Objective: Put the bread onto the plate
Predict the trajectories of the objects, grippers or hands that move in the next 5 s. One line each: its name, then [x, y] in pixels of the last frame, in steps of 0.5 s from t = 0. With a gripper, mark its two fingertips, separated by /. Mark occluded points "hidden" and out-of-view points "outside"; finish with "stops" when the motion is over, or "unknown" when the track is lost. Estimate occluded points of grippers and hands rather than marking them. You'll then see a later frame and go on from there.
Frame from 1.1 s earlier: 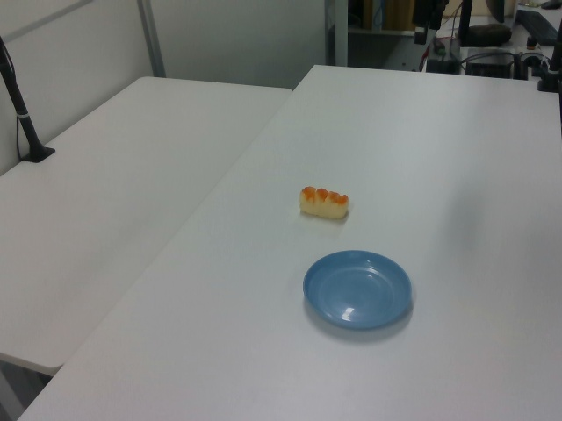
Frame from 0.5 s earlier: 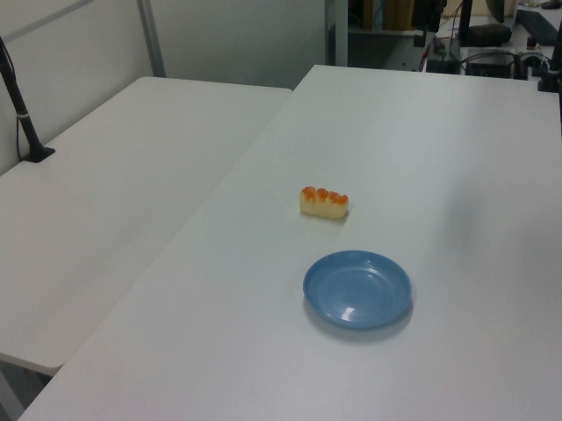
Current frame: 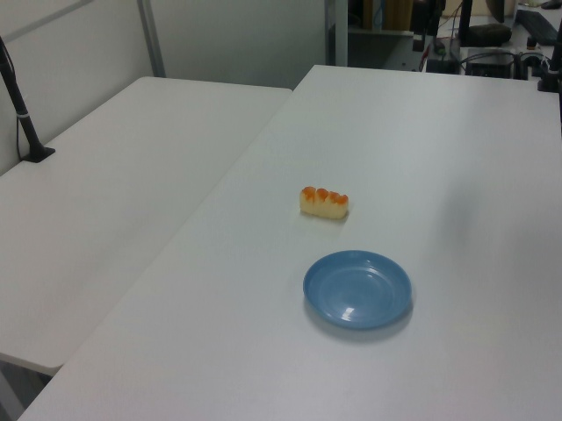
bread roll: [324, 203] [324, 203] [324, 203] [324, 203] [324, 203] [324, 202] [329, 195] [358, 182] [380, 224] [368, 261] [361, 276]
gripper: [431, 36]/[418, 51] [401, 63]/[387, 79] [369, 109]/[354, 126] [348, 154]/[330, 170] [338, 175]/[319, 192] [335, 195]/[318, 212] [333, 192]/[326, 200] [367, 173]/[362, 182] [388, 218]/[382, 228] [377, 258]/[369, 268] [367, 279]/[359, 291]

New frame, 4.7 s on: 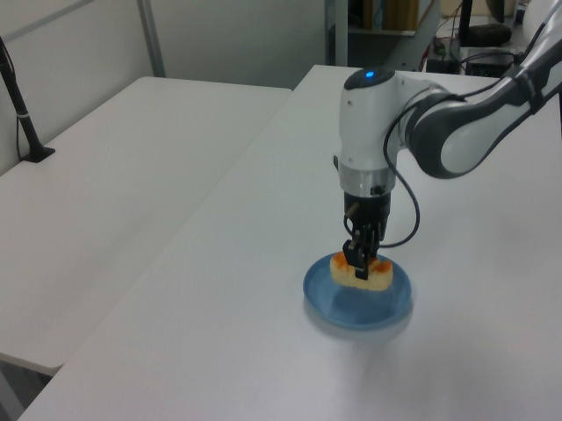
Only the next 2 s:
bread roll: [361, 271] [360, 279] [360, 284] stops
gripper: [371, 268]/[363, 279] [368, 275]/[355, 295] [378, 197]/[352, 223] [425, 64]/[394, 81] [445, 29]/[425, 44]

